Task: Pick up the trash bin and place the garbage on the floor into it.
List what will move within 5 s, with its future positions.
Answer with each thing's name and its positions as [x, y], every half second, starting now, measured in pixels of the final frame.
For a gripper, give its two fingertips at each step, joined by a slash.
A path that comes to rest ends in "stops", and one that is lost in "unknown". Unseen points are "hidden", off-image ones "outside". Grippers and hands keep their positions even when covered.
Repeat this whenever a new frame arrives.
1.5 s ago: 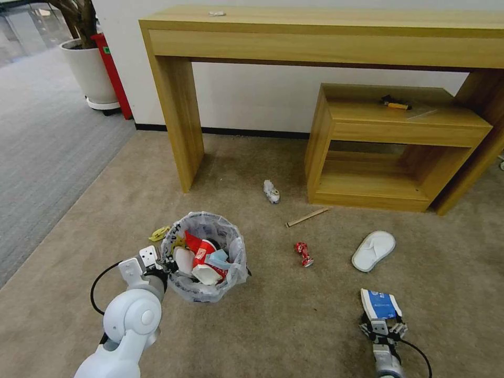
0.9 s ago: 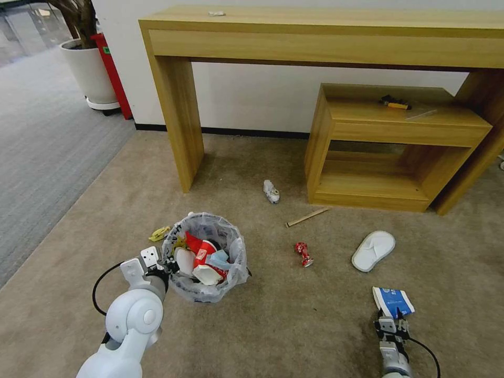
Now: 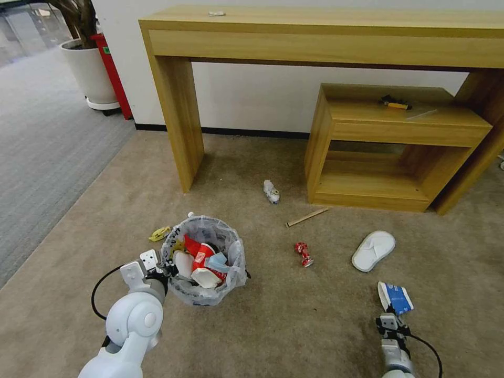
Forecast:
trash bin with plastic liner: [203, 261] [204, 262] [206, 264] [208, 262] [210, 257] [213, 253] [216, 248] [217, 248] [217, 252] [213, 255] [211, 251]
blue and white paper bowl: [395, 298] [368, 260] [342, 222] [310, 207] [274, 208] [238, 208] [225, 224] [231, 238] [234, 248] [229, 252] [227, 247]
robot's left gripper: [171, 261]/[171, 261] [174, 261]/[174, 261] [175, 263]/[175, 263] [175, 257]/[175, 257] [182, 253]/[182, 253] [182, 251]/[182, 251] [185, 246]/[185, 246] [183, 246]/[183, 246] [186, 249]/[186, 249] [180, 254]/[180, 254] [179, 249]/[179, 249]
robot's right gripper: [391, 304]/[391, 304] [386, 271]/[386, 271] [348, 233]/[348, 233] [317, 202]/[317, 202] [279, 212]/[279, 212] [248, 218]/[248, 218] [236, 233]/[236, 233] [237, 241]/[237, 241] [244, 234]/[231, 237] [329, 185]/[299, 187] [423, 194]/[385, 194]

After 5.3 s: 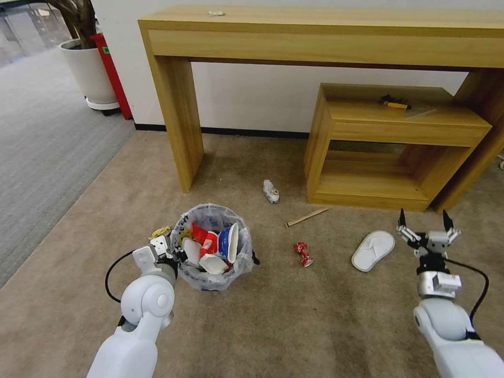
yellow snack wrapper: [160, 234] hidden hidden hidden hidden [247, 233] [275, 233] [287, 233] [293, 236] [298, 258] [301, 273]
clear plastic bottle with green label: hidden hidden hidden [239, 222] [262, 223] [285, 224] [311, 224] [323, 224] [329, 227] [337, 248] [341, 262]
robot's right gripper: [445, 215]/[403, 213] [434, 238]/[394, 232] [429, 239]/[390, 234] [425, 238]/[386, 233] [421, 238]/[382, 234] [417, 237]/[379, 233] [415, 237]/[377, 234] [412, 237]/[374, 234] [402, 238]/[365, 236] [401, 238]/[363, 236] [394, 239]/[358, 238]

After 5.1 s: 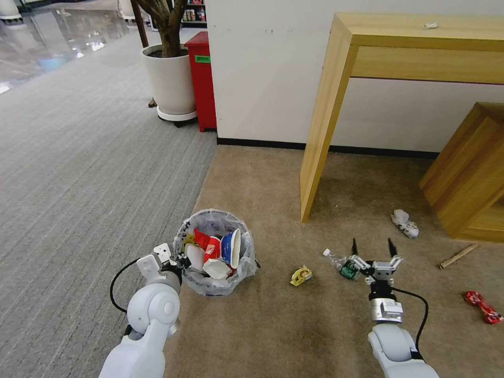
yellow snack wrapper: [301, 276] [301, 276] [301, 276] [301, 276] [301, 276] [302, 276] [306, 276] [319, 267] [328, 233] [300, 214] [271, 215]
robot's right gripper: [385, 242]/[351, 242] [341, 273]/[316, 265] [345, 282]/[320, 268] [329, 279]/[306, 266] [320, 286]/[297, 273] [318, 282]/[298, 272] [316, 280]/[305, 275] [326, 265]/[326, 265] [331, 225]/[331, 225] [306, 202]/[305, 203] [267, 209]/[267, 209]

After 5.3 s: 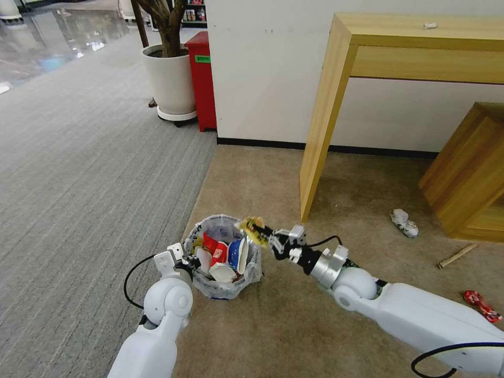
yellow snack wrapper: [253, 232] [247, 243] [242, 246] [237, 250] [231, 252] [226, 250] [227, 249] [228, 249] [232, 247] stops
robot's left gripper: [192, 256]/[192, 256] [200, 253]/[200, 253] [202, 256]/[202, 256] [204, 260]/[205, 260] [196, 259]/[196, 259] [193, 258]/[193, 258] [194, 257]/[194, 257] [194, 257]/[194, 257] [197, 255]/[197, 255] stops
robot's right gripper: [258, 220]/[258, 221] [246, 238]/[246, 238] [250, 228]/[241, 236] [263, 194]/[240, 206] [311, 178]/[285, 184] [362, 224]/[334, 230] [378, 261]/[351, 268] [375, 271]/[349, 279] [374, 269]/[350, 280] [366, 253]/[344, 266] [364, 266]/[343, 279]

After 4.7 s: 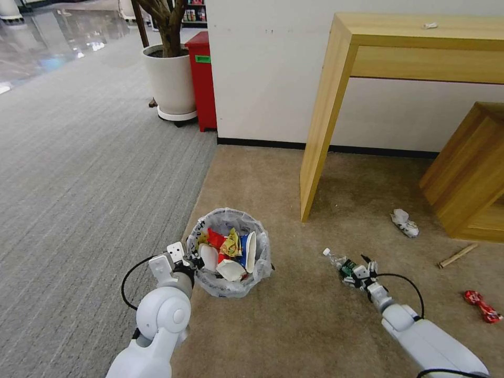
trash bin with plastic liner: [229, 252] [229, 253] [228, 251] [227, 253] [226, 255] [224, 258] [224, 263] [223, 261] [224, 260] [227, 259] [230, 257]
blue and white paper bowl: [247, 251] [247, 252] [246, 250] [245, 252] [243, 254] [242, 256] [240, 262] [239, 261] [240, 260] [243, 258] [247, 258]
yellow snack wrapper: [232, 243] [232, 244] [230, 243] [229, 244] [228, 245] [226, 249] [225, 255] [225, 254] [226, 253] [228, 252] [232, 251]
clear plastic bottle with green label: [342, 264] [342, 264] [342, 264] [344, 262] [345, 260] [345, 254] [341, 226] [306, 183] [269, 191] [242, 214] [242, 228]
robot's left gripper: [197, 252]/[197, 252] [196, 253]/[196, 253] [195, 252]/[195, 252] [194, 253]/[194, 253] [194, 255]/[194, 254] [191, 259]/[191, 259] [192, 261]/[192, 261] [192, 260]/[192, 260] [193, 259]/[193, 259] [196, 258]/[196, 258] [199, 256]/[200, 256]
robot's right gripper: [362, 255]/[341, 269] [365, 263]/[345, 277] [359, 258]/[340, 271] [359, 260]/[345, 271] [356, 264]/[349, 270] [351, 262]/[351, 262] [341, 230]/[341, 230] [308, 194]/[308, 194] [270, 200]/[270, 200] [242, 228]/[241, 228] [243, 240]/[241, 241]

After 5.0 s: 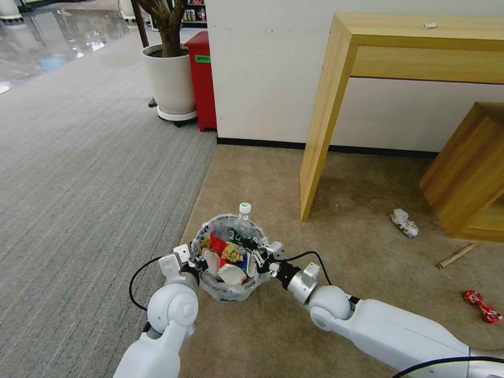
trash bin with plastic liner: [230, 257] [231, 257] [230, 260] [227, 260] [222, 260] stops
blue and white paper bowl: [247, 258] [248, 258] [246, 259] [243, 260] [238, 260] [233, 260] [233, 262] stops
yellow snack wrapper: [232, 251] [234, 251] [233, 253] [230, 253] [225, 253] stops
clear plastic bottle with green label: [242, 228] [235, 246] [230, 254] [225, 258] [220, 258] stops
robot's left gripper: [199, 256]/[200, 256] [200, 256]/[201, 256] [201, 260]/[201, 260] [194, 261]/[195, 261] [186, 262]/[186, 262] [185, 260]/[186, 259] [185, 261]/[185, 261] [184, 261]/[184, 261] [187, 261]/[187, 261] stops
robot's right gripper: [243, 240]/[241, 241] [248, 235]/[234, 246] [252, 212]/[227, 228] [311, 180]/[283, 190] [390, 219]/[358, 222] [414, 250]/[379, 250] [415, 256]/[380, 256] [413, 255]/[378, 255] [408, 256]/[373, 257] [404, 282]/[371, 283] [415, 320]/[381, 321]

